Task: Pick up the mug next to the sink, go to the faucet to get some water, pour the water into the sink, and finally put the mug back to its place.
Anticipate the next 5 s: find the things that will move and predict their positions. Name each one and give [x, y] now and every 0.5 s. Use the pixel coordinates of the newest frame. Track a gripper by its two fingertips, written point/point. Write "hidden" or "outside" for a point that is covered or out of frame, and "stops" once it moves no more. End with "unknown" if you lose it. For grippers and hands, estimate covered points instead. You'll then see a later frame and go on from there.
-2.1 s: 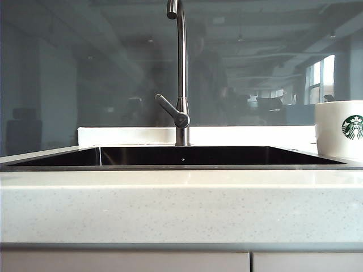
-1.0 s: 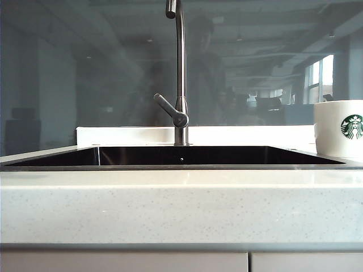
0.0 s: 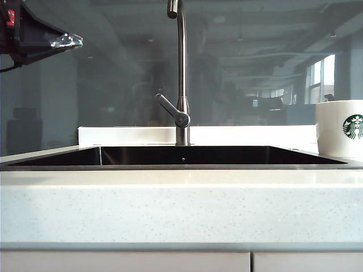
white Starbucks mug: [345, 129] [345, 129] [345, 128] [345, 128] [330, 112] [261, 76] [207, 52] [176, 37] [171, 31] [167, 19] [167, 18]
robot's left gripper: [82, 43]/[82, 42] [82, 38]/[82, 36] [83, 31]/[83, 30] [84, 31]/[84, 29] [83, 33]/[83, 31] [85, 56]/[85, 55] [85, 58]/[86, 57] [90, 63]/[90, 63] [106, 96]/[106, 96] [134, 114]/[136, 113] [144, 115]/[155, 110]
robot's right gripper: outside outside outside outside outside [267, 88]/[270, 89] [204, 72]/[206, 72] [195, 47]/[197, 48] [191, 43]/[193, 44] [186, 31]/[188, 32] [186, 31]/[188, 32]

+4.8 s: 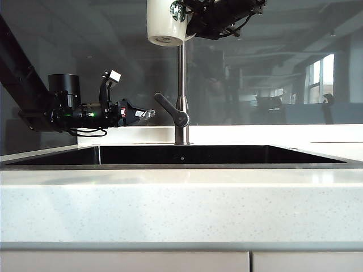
robot's left gripper: [145, 114]/[155, 113] [142, 109]/[155, 103] [159, 110]/[166, 101] [168, 99]/[176, 90] [170, 97]/[173, 85] [170, 95]/[170, 83] [168, 92]/[172, 83] [163, 101]/[173, 94] [160, 101]/[172, 96] [161, 108]/[175, 104] [160, 107]/[174, 104]

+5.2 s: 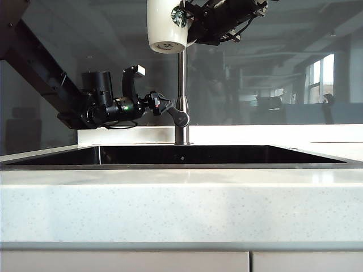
white Starbucks mug: [168, 26] [171, 28] [197, 36] [228, 41] [245, 60] [249, 58] [253, 44] [257, 30] [256, 29] [244, 32] [275, 56]
robot's left gripper: [156, 103]/[172, 101] [147, 98]/[161, 96] [133, 71]/[132, 67] [128, 43]/[128, 42] [132, 41]/[132, 40] [132, 43]/[132, 42] [132, 44]/[132, 43] [135, 42]/[134, 40] [135, 41]/[134, 40] [135, 40]/[134, 39] [134, 34]/[133, 32]
robot's right gripper: [185, 37]/[187, 38] [189, 41]/[192, 42] [213, 46]/[216, 46] [246, 47]/[248, 46] [253, 53]/[255, 52] [246, 43]/[247, 41] [240, 25]/[240, 22] [235, 12]/[235, 10] [236, 12]/[235, 10] [251, 24]/[252, 22] [285, 57]/[287, 58]

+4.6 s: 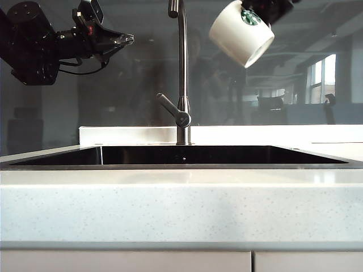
white Starbucks mug: [242, 34] [286, 64] [314, 91] [332, 116] [332, 124] [331, 126] stops
robot's left gripper: [134, 39]/[134, 38] [134, 33]/[133, 32] [134, 33]/[133, 32] [134, 33]/[133, 32] [134, 34]/[133, 32] [134, 34]/[133, 32] [134, 34]/[133, 32] outside outside stops
robot's right gripper: [254, 35]/[256, 34] [302, 62]/[305, 62] [356, 88]/[359, 88] [357, 113]/[360, 113] [354, 120]/[358, 120] [349, 117]/outside [360, 123]/outside outside outside outside outside

